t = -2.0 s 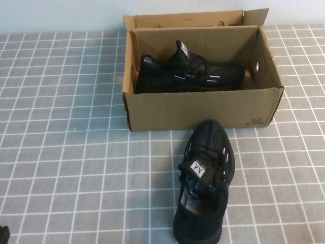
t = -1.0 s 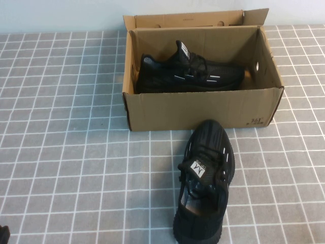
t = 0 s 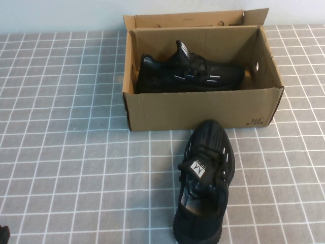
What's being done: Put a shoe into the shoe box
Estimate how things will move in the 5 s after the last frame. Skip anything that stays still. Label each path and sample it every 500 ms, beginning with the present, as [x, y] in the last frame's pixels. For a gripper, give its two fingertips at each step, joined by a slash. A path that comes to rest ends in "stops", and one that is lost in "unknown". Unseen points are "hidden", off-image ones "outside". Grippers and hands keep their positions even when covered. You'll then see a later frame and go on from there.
black sneaker: [204, 182] [204, 182] [204, 182] [204, 182] [204, 182] [206, 182] [208, 182] [210, 181] [220, 174] [247, 156] [253, 154]
robot's right gripper: outside [316, 179]/[316, 179] [215, 187]/[217, 184] [192, 184]/[205, 163] [199, 177]/[207, 158] [208, 165]/[215, 147] [203, 163]/[214, 134] [201, 162]/[208, 142] [218, 148]/[218, 146] [257, 100]/[258, 98] [246, 106]/[247, 103]

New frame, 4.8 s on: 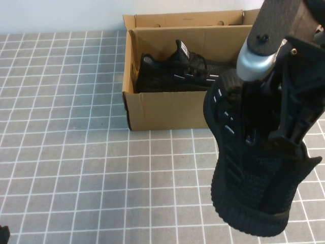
black sneaker: [255, 151] [251, 157] [250, 138] [248, 120] [243, 103] [235, 104] [240, 118] [239, 117] [240, 117] [244, 116] [249, 115]
robot's left gripper: [3, 231]/[3, 231] [2, 230]/[2, 230] outside [27, 175]/[27, 175] [112, 103]/[112, 103] [134, 57]/[134, 57] [161, 45]/[168, 63] [183, 36]/[190, 51] [196, 63]/[200, 81] [187, 43]/[192, 65] [208, 63]/[210, 86]
robot's right gripper: [252, 101]/[253, 98] [243, 108]/[244, 106] [236, 106]/[236, 103] [230, 93]/[231, 91] [258, 61]/[259, 59] [230, 61]/[230, 59] [221, 75]/[220, 73] [215, 74]/[215, 72] [215, 75]/[215, 73] [219, 76]/[218, 73] [218, 75]/[218, 73]

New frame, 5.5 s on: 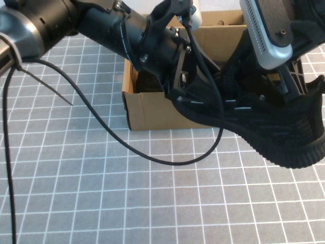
black sneaker: [253, 114] [253, 111] [242, 99] [227, 59] [213, 45] [207, 63] [203, 78] [202, 81] [202, 82] [199, 87] [197, 90]
robot's left gripper: [219, 77]/[222, 97] [226, 90]/[226, 92] [218, 95]/[218, 96] [215, 32]/[215, 34] [206, 35]/[207, 36] [204, 58]/[204, 59] [203, 78]/[204, 78] [204, 83]/[204, 84] [204, 81]/[204, 82] [204, 84]/[205, 87] [202, 39]/[214, 60]
robot's right gripper: [224, 77]/[223, 75] [226, 77]/[225, 75] [228, 69]/[231, 47] [305, 15]/[305, 15] outside outside outside outside outside outside outside

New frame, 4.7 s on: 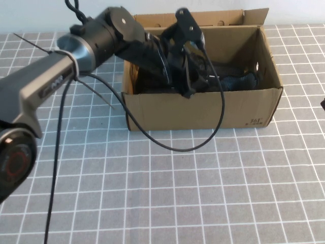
robot's left gripper: [203, 70]/[209, 85] [202, 18]/[212, 29] outside outside [5, 133]/[5, 133] [16, 191]/[16, 191] [23, 197]/[23, 197] stops
robot's right gripper: outside [323, 105]/[323, 105] outside outside outside outside outside outside outside outside outside

